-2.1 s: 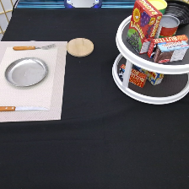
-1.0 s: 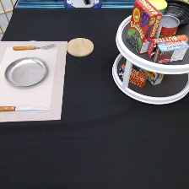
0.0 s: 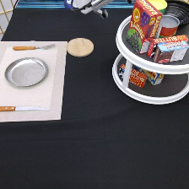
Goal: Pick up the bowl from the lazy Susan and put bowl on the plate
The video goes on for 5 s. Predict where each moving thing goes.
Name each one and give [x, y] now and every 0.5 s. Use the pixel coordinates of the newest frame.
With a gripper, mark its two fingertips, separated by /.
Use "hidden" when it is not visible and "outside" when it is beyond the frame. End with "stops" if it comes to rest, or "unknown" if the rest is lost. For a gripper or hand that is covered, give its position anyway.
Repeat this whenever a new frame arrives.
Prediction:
black bowl: [175, 14] [175, 14] [175, 14] [174, 14] [172, 14] [171, 14] [171, 14] [171, 14] [171, 14] [171, 13] [165, 13]
red raisins box: [144, 26] [144, 26] [144, 26] [144, 27] [147, 29] [151, 29] [148, 30] [148, 30] [148, 30] [148, 30] [153, 33]
green parmesan canister: [154, 17] [154, 17] [153, 17] [153, 18] [153, 19] [153, 19] [153, 19] [153, 19] [153, 19] [152, 19] [153, 22]
red tin can: [167, 29] [167, 29] [167, 29] [168, 29] [170, 30] [170, 30] [170, 30] [170, 30] [170, 30] [171, 30] [175, 31]
red butter box: [168, 47] [168, 47] [168, 47] [168, 47] [173, 47] [173, 47] [173, 47] [173, 47] [174, 47] [174, 47] [180, 47]
chocolate pudding box: [171, 52] [171, 52] [171, 52] [172, 52] [177, 52] [178, 52] [178, 52] [178, 52] [178, 52] [179, 52] [185, 52]
red butter box: [133, 76] [133, 76] [133, 76] [133, 76] [136, 79] [136, 79] [136, 79] [136, 79] [137, 79] [137, 79] [142, 82]
gripper: [107, 16]/[128, 3] [108, 25]/[128, 11] [108, 34]/[127, 23] [108, 37]/[126, 29] [109, 37]/[127, 33] [110, 42]/[129, 37] [108, 34]/[127, 27] [108, 28]/[127, 19] [113, 32]/[132, 22] [113, 37]/[133, 27] [113, 41]/[133, 32]

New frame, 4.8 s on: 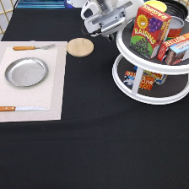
black bowl: [168, 13] [160, 13] [149, 15] [150, 15] [150, 15] [147, 16] [143, 19] [140, 22] stops
red raisins box: [150, 32] [159, 36] [171, 39] [171, 39] [171, 39] [176, 39] [183, 39] [187, 38] stops
green parmesan canister: [152, 20] [155, 25] [157, 30] [158, 29] [157, 29] [159, 30] [163, 32] [167, 33] stops
red tin can: [172, 30] [179, 33] hidden hidden hidden hidden hidden hidden hidden hidden hidden
red butter box: [176, 47] [185, 46] [187, 48] [187, 48] [187, 48] hidden hidden hidden hidden hidden hidden
chocolate pudding box: [182, 52] [187, 51] hidden hidden hidden hidden hidden hidden hidden hidden hidden
red butter box: [139, 81] [147, 84] [156, 85] [155, 85] [155, 85] [160, 85] [168, 84] [173, 83] stops
blue popcorn box: [152, 71] [152, 71] [154, 70] [154, 70] [154, 70] [154, 70] [156, 70] stops
pineapple can: hidden [132, 54] [128, 59] [128, 58] [128, 58] [128, 61] [128, 65] [128, 68] stops
gripper: [113, 39]/[133, 30] [113, 45]/[133, 37] [113, 51]/[134, 43] [110, 43]/[131, 34] [108, 40]/[128, 31] [108, 43]/[128, 35] [110, 50]/[130, 41] [113, 55]/[133, 46] [110, 51]/[131, 41] [100, 31]/[123, 19] [98, 21]/[123, 12]

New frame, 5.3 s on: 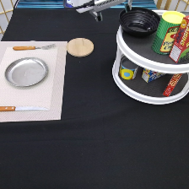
black bowl: [140, 22] [140, 22] [140, 22] [138, 21] [137, 16] [135, 9] [113, 12] [89, 23] [66, 33] [49, 47] [36, 58]
gripper: [102, 20]/[126, 11] [108, 22]/[131, 15] [111, 21]/[135, 18] [113, 21]/[123, 20] [117, 18]/[118, 18] [113, 3]/[114, 3] [91, 6]/[93, 6] [70, 16]/[71, 16] [50, 25]/[51, 26] [34, 37]/[35, 38] [30, 48]/[31, 48]

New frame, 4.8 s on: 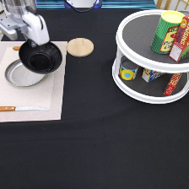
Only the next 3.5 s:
black bowl: [40, 57] [30, 60] [19, 61] [21, 61] [24, 64] [23, 67] stops
gripper: [32, 44]/[32, 45] [26, 47]/[26, 48] [19, 47]/[19, 48] [23, 47]/[23, 48] [25, 52]/[25, 53] [24, 55]/[24, 56] [25, 51]/[25, 56] [22, 30]/[23, 45]

